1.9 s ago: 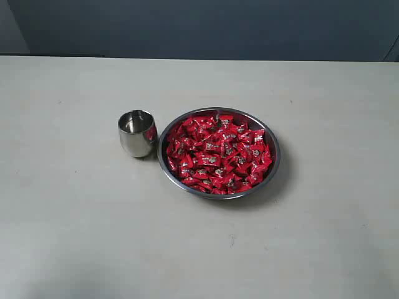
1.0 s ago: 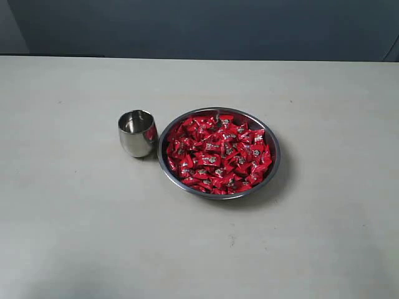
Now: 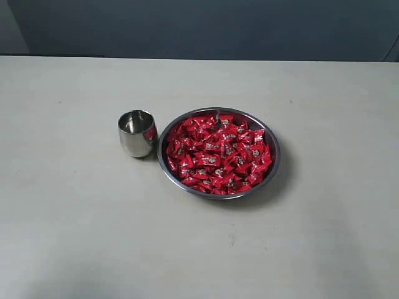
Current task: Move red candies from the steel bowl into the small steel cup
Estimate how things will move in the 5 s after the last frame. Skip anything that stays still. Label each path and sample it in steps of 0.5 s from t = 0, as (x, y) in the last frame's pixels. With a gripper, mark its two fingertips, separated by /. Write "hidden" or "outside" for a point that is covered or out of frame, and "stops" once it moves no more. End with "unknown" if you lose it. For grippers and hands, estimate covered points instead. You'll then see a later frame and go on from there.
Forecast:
red wrapped candy: (212, 148) (212, 148) (212, 148) (212, 148) (212, 148) (212, 148) (206, 146) (198, 121) hidden hidden hidden
robot's right gripper: outside outside (382, 54)/(382, 54) (315, 95)/(316, 95) (218, 130)/(234, 124) (199, 152)/(216, 144) (207, 156)/(217, 149) (200, 128)/(206, 124) (123, 110)/(130, 107) (128, 121)/(136, 115) (134, 118)/(146, 109)

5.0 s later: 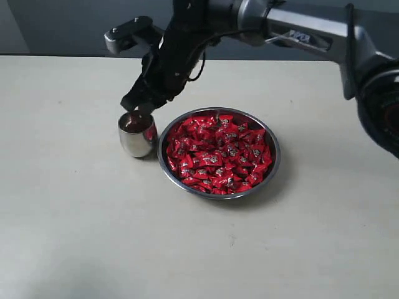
red wrapped candy: (190, 144) (190, 144) (190, 144) hidden (196, 148) hidden (195, 149) hidden (145, 107) (134, 111) (134, 116)
robot's right gripper: (137, 115)/(149, 107) (193, 122)/(205, 115) (186, 147)/(197, 138) (192, 154)/(201, 144) (200, 149)/(200, 149) (197, 153)/(208, 140) (204, 148)/(205, 147) (198, 123)/(199, 122) (155, 115)/(156, 115) (134, 111)/(135, 110) (137, 111)/(138, 110)

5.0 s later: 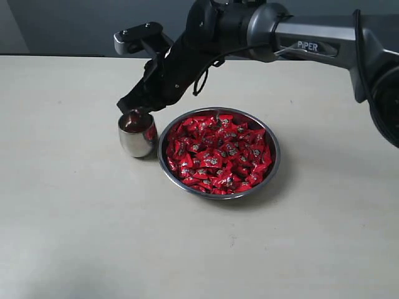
red wrapped candy: (197, 148) (197, 148) (197, 148) (197, 148) (197, 148) (197, 149) (199, 150) (199, 143) (186, 121) (153, 114) (141, 118)
robot's right gripper: (137, 111)/(138, 110) (138, 121)/(139, 121) (132, 124)/(146, 118) (156, 104)/(171, 94) (196, 139)/(209, 127) (199, 148)/(210, 136) (197, 149)/(208, 137) (206, 146)/(206, 145) (189, 118)/(189, 118) (142, 102)/(142, 102) (132, 108)/(132, 108)

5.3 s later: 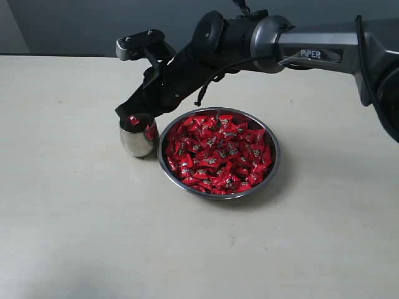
red wrapped candy: (133, 120) (139, 122) (143, 126) (142, 130) stops
robot's right gripper: (132, 115)/(132, 115) (134, 118)/(134, 118) (137, 121)/(144, 118) (128, 107)/(144, 99) (173, 103)/(190, 93) (195, 125)/(211, 118) (196, 126)/(212, 122) (194, 127)/(210, 124) (194, 132)/(210, 129) stops

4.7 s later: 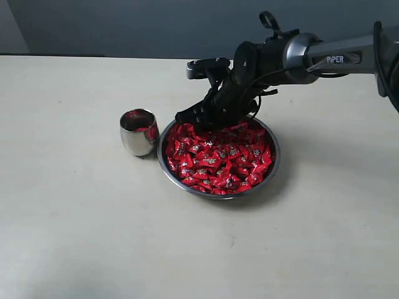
robot's right gripper: (193, 134)/(209, 131) (193, 134)/(209, 131) (198, 139)/(206, 137) (193, 115)/(201, 113) (136, 109)/(145, 106) (128, 117)/(137, 114) (126, 118)/(139, 113) (168, 109)/(183, 100) (214, 124)/(229, 117) (215, 137)/(230, 129) (231, 128)/(245, 122)

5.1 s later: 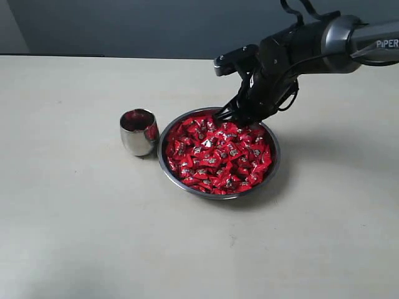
red wrapped candy: (242, 130) (241, 129) (236, 120) (215, 101) (164, 102) hidden (140, 123) stops
red wrapped candy: (232, 151) (232, 151) (232, 151) (232, 151) (232, 151) (232, 151) (232, 151) (232, 151) (229, 149) (224, 145) (218, 136)
robot's right gripper: (234, 127)/(248, 121) (227, 134)/(241, 128) (234, 126)/(234, 126) (205, 95)/(205, 95) (146, 97)/(146, 97) (124, 124)/(141, 117) (181, 99)/(200, 89) (221, 134)/(239, 126) (222, 148)/(241, 139) (223, 156)/(234, 151) (225, 137)/(234, 133)

